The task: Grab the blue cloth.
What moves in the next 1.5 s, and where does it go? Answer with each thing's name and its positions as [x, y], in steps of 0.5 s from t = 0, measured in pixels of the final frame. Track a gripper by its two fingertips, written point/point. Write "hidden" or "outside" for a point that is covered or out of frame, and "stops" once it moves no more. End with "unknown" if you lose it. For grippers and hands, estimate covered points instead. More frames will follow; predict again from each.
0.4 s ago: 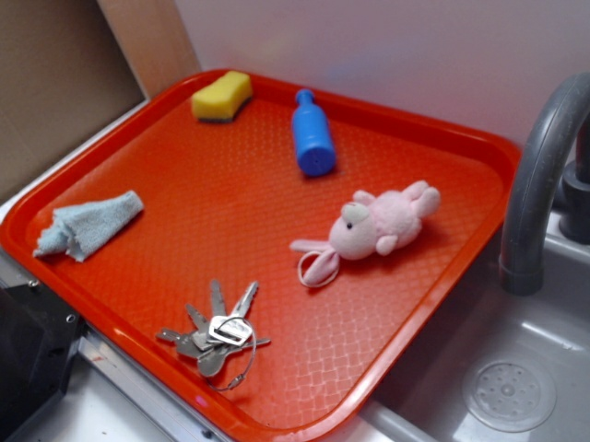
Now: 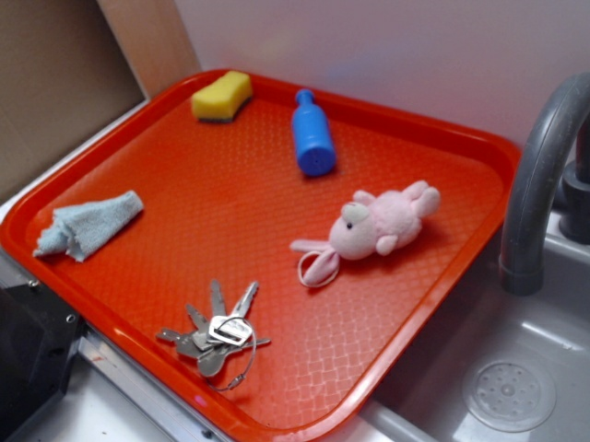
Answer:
black robot gripper: outside [71, 175]/[26, 134] [102, 230]/[63, 188] [109, 252]/[85, 221]

